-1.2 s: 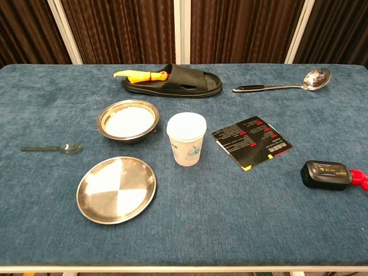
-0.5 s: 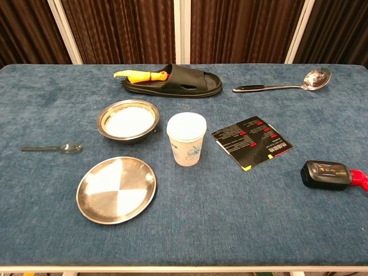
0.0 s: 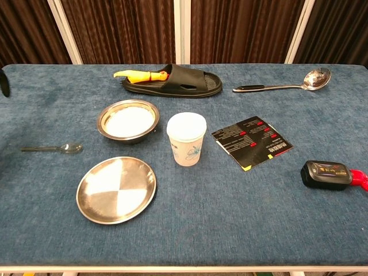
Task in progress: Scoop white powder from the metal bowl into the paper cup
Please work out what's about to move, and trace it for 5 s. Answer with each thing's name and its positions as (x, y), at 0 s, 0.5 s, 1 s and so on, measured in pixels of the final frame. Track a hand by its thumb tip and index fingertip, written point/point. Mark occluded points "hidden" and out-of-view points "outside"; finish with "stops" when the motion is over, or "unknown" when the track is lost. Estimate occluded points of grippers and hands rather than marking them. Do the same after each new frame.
clear plastic spoon: (53, 148) (53, 148) (53, 148) (53, 148) (52, 149) (53, 126) (86, 96) (113, 92) (112, 102) (115, 102) (117, 108)
left robot hand: (0, 122)/(7, 96) (30, 151)/(43, 132) (40, 154)/(45, 144) (40, 152)/(43, 145) (39, 151)/(40, 145) (38, 125)/(41, 120) (68, 90)/(72, 86) (98, 81)/(102, 76) (97, 89)/(103, 84) (99, 91)/(105, 86) (105, 101)/(110, 96)

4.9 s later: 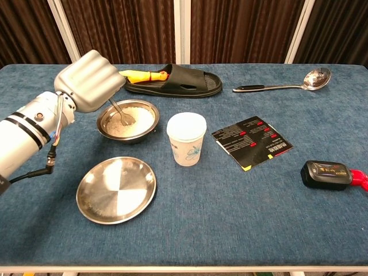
clear plastic spoon: (120, 109) (110, 106) (110, 103) (128, 93) (155, 98) (162, 101) (168, 103) (178, 103) (166, 93) (122, 126) (118, 181)
left robot hand: (106, 102)/(112, 97) (98, 101)/(101, 96) (94, 101)/(96, 96) (111, 90)/(113, 85) (138, 90)/(141, 85) (146, 88)/(151, 82) (158, 88)/(164, 83) (168, 86)/(175, 81) (147, 77)/(152, 71) (104, 118)/(109, 112) (102, 164)/(112, 153)

